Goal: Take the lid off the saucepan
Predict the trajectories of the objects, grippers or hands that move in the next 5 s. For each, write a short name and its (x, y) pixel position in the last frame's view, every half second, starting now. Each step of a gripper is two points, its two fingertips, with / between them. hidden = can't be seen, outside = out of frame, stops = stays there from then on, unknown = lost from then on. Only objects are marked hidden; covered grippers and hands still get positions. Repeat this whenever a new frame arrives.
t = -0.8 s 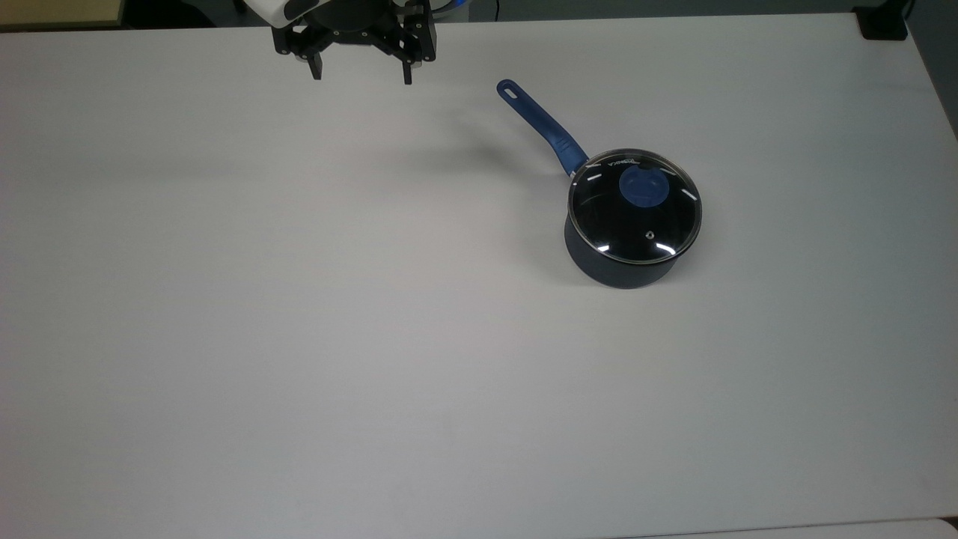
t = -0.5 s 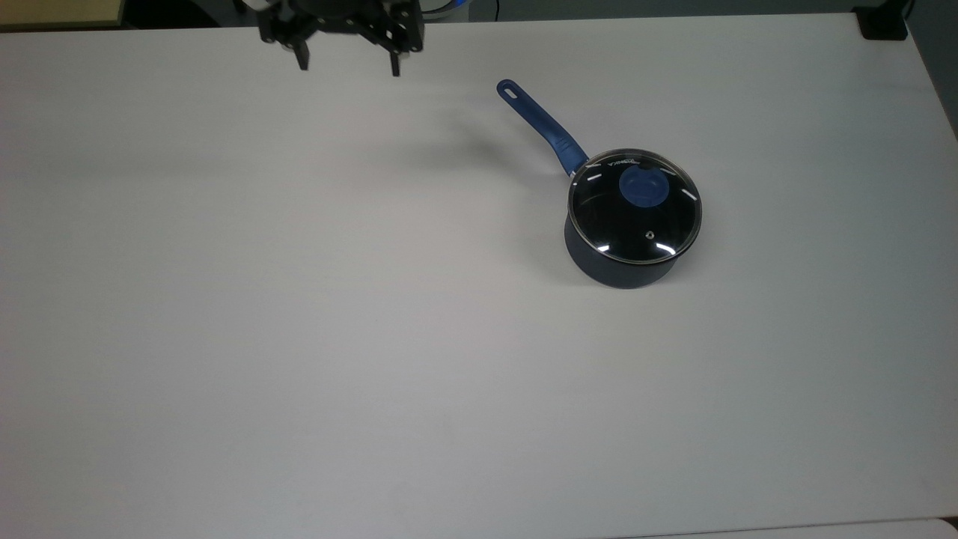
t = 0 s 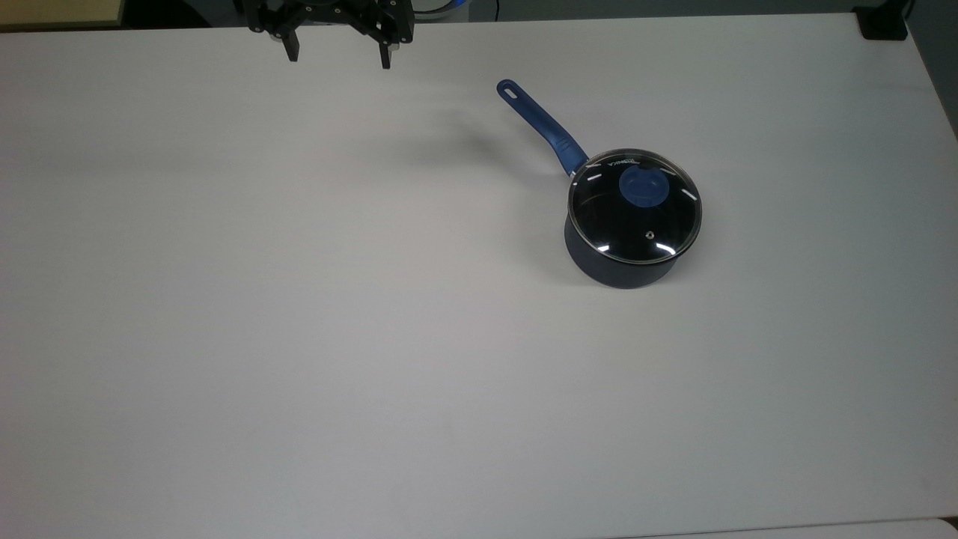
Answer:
gripper: (297, 55)/(381, 61) (296, 54)/(379, 61) (307, 59)/(390, 57) (354, 67)/(437, 58) (471, 81)/(550, 60) (608, 129)/(681, 108) (628, 177)/(697, 159) (624, 181)/(692, 165) (614, 197)/(675, 184) (621, 197)/(671, 188) (627, 195)/(673, 186)

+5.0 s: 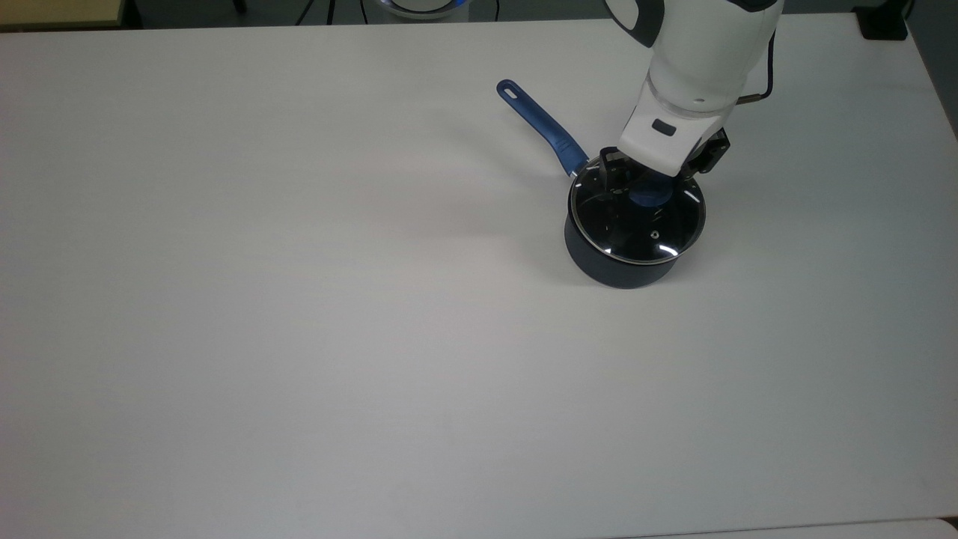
glass lid with blue knob: (638, 205) (639, 196) (597, 185) (462, 193) (352, 214) (338, 237) (333, 252) stops
gripper: (627, 195)/(673, 186) (628, 189)/(675, 180) (596, 163)/(646, 157) (447, 175)/(500, 174) (320, 199)/(372, 199) (304, 232)/(351, 231) (310, 238)/(356, 236) (311, 242)/(357, 240) (311, 242)/(357, 240) (311, 242)/(359, 239) (302, 243)/(367, 239)

